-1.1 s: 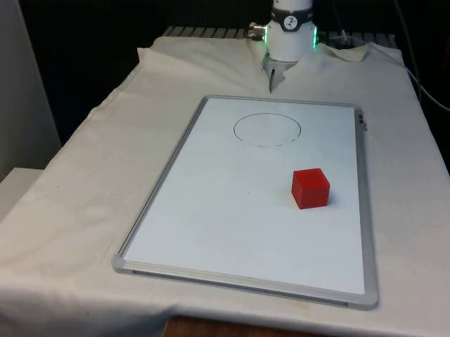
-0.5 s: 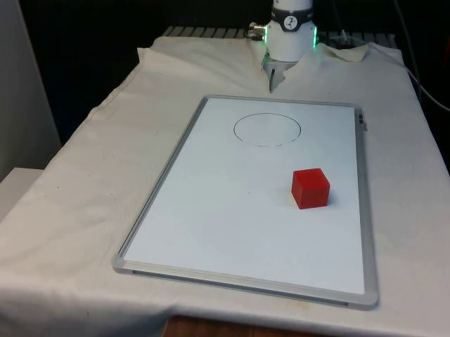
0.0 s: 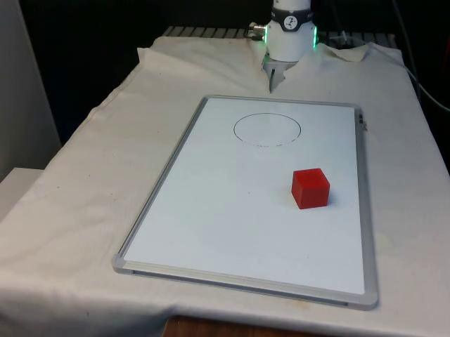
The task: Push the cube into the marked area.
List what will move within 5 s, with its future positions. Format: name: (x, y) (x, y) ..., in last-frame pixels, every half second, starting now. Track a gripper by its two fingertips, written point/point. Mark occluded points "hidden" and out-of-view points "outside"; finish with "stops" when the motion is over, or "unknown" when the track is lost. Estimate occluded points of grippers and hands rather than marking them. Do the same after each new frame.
red cube: (311, 188) (311, 188) (311, 188) (311, 188) (311, 188) (311, 188) (311, 188) (311, 188) (310, 186) (309, 176) (306, 167)
black robot gripper: outside (337, 33)/(342, 33) (356, 72)/(362, 72) (363, 114)/(369, 114) (359, 148)/(364, 148) (336, 180)/(341, 180) (313, 201)/(318, 201) (309, 223)/(314, 223) (308, 201)/(313, 201) (311, 191)/(315, 191) (309, 185)/(314, 185)

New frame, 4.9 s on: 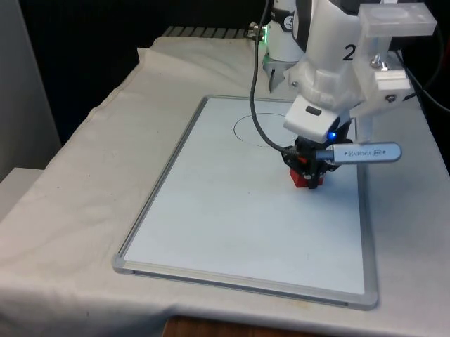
red cube: (307, 169) (302, 160) (296, 151) (290, 141) (283, 130) (275, 123) stops
black robot gripper: (310, 187)/(315, 187) (306, 177)/(311, 177) (302, 167)/(306, 167) (297, 156)/(302, 156) (290, 141)/(295, 141) (281, 133)/(285, 133) (281, 128)/(285, 128) (284, 123)/(288, 124) (288, 117)/(292, 118) (293, 112)/(297, 112) (299, 111)/(303, 111)

